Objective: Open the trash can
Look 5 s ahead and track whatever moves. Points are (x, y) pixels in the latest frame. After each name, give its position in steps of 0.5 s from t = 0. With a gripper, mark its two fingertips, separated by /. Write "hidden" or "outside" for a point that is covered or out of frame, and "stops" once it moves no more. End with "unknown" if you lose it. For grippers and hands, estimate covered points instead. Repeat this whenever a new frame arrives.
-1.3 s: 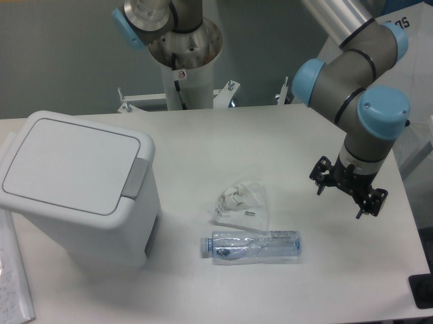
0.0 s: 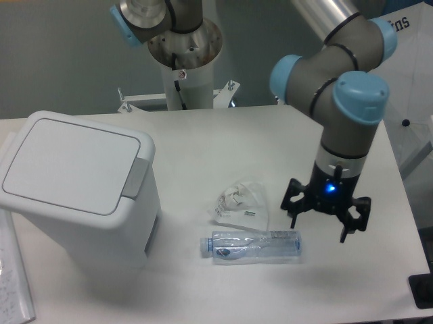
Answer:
white trash can lid: (72, 166) (72, 166) (72, 166) (72, 166) (72, 166) (72, 166) (72, 166) (72, 166) (72, 166) (35, 139) (15, 129)
gripper: (344, 234)/(298, 222) (296, 243)/(245, 230) (245, 220)/(191, 199) (199, 213)/(149, 189) (191, 203)/(142, 178) (183, 197)/(137, 172) (183, 202)/(138, 178) (188, 205)/(143, 182) stops

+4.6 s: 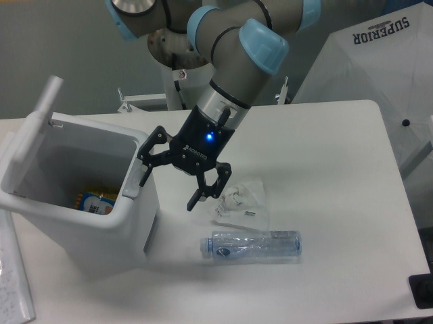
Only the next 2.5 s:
white trash can lid: (30, 136) (14, 128) stops
gripper: (188, 206)/(144, 184) (192, 204)/(146, 181) (246, 209)/(194, 186) (326, 216)/(277, 205) (357, 211)/(312, 199) (374, 206)/(334, 189)

